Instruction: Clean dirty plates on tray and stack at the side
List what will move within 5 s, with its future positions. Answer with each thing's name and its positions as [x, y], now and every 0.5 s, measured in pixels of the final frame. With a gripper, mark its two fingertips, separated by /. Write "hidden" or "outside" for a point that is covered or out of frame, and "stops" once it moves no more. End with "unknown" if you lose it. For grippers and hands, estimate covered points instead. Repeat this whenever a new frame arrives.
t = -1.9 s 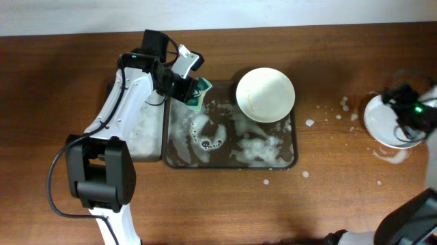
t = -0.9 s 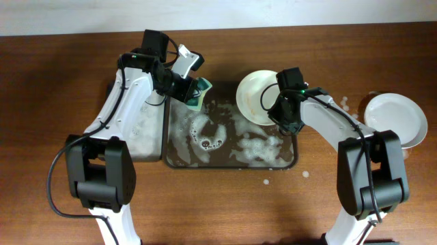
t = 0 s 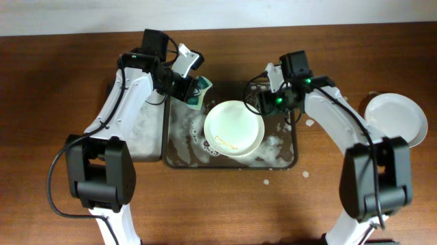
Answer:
cream plate: [234, 128] [234, 128] [227, 114] [228, 113] [225, 113] [224, 111] [223, 110] [221, 117] stops
green and yellow sponge: [199, 93] [199, 93] [199, 93] [199, 93] [200, 95] [204, 100] [208, 106] [201, 125] [215, 112] [203, 123] [206, 118]
robot's left gripper: [200, 91]/[200, 91] [200, 91]/[200, 91] [200, 91]/[200, 91] [200, 91]/[200, 91] [200, 90]/[200, 90] [214, 111]/[214, 111] [212, 100]/[212, 100] [204, 126]/[204, 126] [220, 108]/[220, 108] [205, 121]/[205, 121] [205, 115]/[205, 115]
robot's right gripper: [258, 106]/[276, 101] [248, 113]/[259, 109] [255, 117]/[256, 117] [248, 108]/[257, 109] [250, 112]/[250, 112] stops

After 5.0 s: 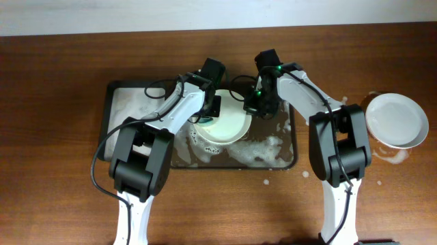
cream plate: [222, 116] [220, 114] [221, 107] [221, 105] [221, 110] [222, 111] stops
green and yellow sponge: [206, 118] [203, 131] [207, 115] [219, 103] [214, 114] [210, 105] [219, 108] [217, 108] [201, 105] [194, 102] [216, 111]
robot's left gripper: [205, 115]/[205, 115] [205, 133]/[205, 133] [205, 109]/[205, 109] [210, 93]/[210, 93] [215, 113]/[215, 113] [218, 98]/[218, 98] [227, 104]/[227, 104] [217, 106]/[217, 106] [204, 104]/[204, 104] [184, 88]/[184, 88] [222, 108]/[222, 108]

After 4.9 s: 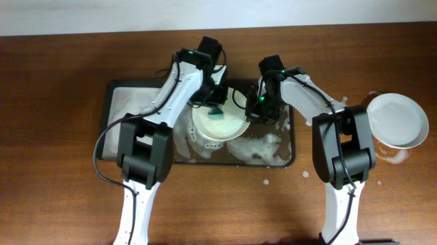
cream plate: [221, 114] [221, 113] [221, 113] [224, 113] [238, 115] [259, 103] [276, 94] [280, 93] stops
green and yellow sponge: [216, 112] [215, 108] [206, 105] [201, 106] [196, 96] [195, 93] [199, 97] stops
robot's left gripper: [218, 106]/[218, 106] [220, 103]/[220, 103] [209, 101]/[209, 101] [203, 103]/[203, 103] [187, 79]/[187, 79] [198, 84]/[198, 84] [203, 93]/[203, 93] stops
robot's right gripper: [249, 121]/[249, 121] [249, 121]/[249, 121] [249, 121]/[249, 121] [249, 121]/[249, 121] [249, 121]/[249, 121] [307, 93]/[307, 93] [299, 101]/[299, 101] [296, 92]/[297, 92] stops

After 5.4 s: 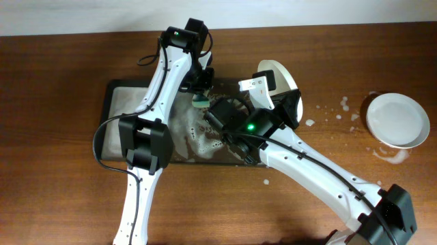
cream plate: [280, 92] [272, 94] [295, 96] [354, 110] [400, 119] [393, 113] [374, 108] [364, 102] stops
white plate: [396, 120] [396, 120] [396, 120] [396, 120] [395, 120] [391, 115] [373, 110] [363, 105] stops
green and yellow sponge: [201, 100] [201, 100] [201, 100] [201, 99] [201, 99] [201, 99] [201, 99] [200, 95] [195, 78] [160, 89] [139, 117]
robot's left gripper: [205, 93]/[205, 93] [205, 93]/[205, 93] [205, 93]/[205, 93] [205, 92]/[205, 92] [205, 92]/[205, 92] [205, 92]/[205, 92] [205, 93]/[205, 93] [204, 83]/[204, 83] [203, 67]/[203, 67] [155, 70]/[155, 70] [142, 113]/[142, 113]
robot's right gripper: [298, 92]/[298, 92] [293, 97]/[293, 97] [325, 102]/[325, 102] [429, 129]/[429, 129] [420, 144]/[422, 148] [389, 135]/[396, 144] [364, 130]/[372, 137] [379, 84]/[394, 95] [336, 87]/[353, 93] [284, 110]/[300, 113] [288, 110]/[304, 112]

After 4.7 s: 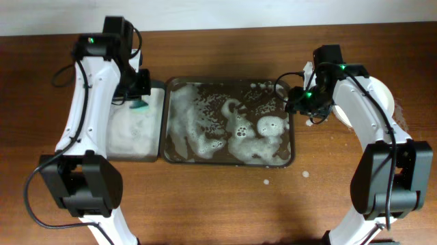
green and yellow sponge: [139, 103] [139, 127] [136, 121] stops
large dark soapy tray: [229, 122] [229, 122] [229, 122] [234, 121] [243, 119] stops
robot's left gripper: [140, 96]/[140, 96] [136, 118]/[150, 116] [129, 95]/[149, 92] [129, 95]/[149, 93] [130, 95]/[151, 93] [100, 64]/[140, 61] [100, 65]/[140, 61] [101, 65]/[141, 62] [101, 65]/[141, 62] [101, 65]/[141, 62] [95, 50]/[136, 49]
robot's right gripper: [286, 109]/[302, 112] [289, 111]/[306, 112] [289, 123]/[296, 122] [296, 119]/[297, 119] [304, 114]/[314, 115] [345, 76]/[386, 74] [354, 108]/[406, 106] [326, 130]/[369, 125] [307, 145]/[345, 140] [305, 149]/[341, 145] [305, 149]/[341, 145]

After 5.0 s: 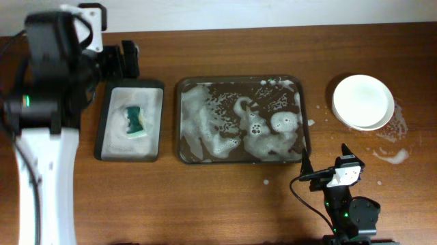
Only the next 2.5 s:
robot's left gripper: [95, 50]/[136, 49] [104, 137]/[142, 136] [105, 154]/[143, 153] stops

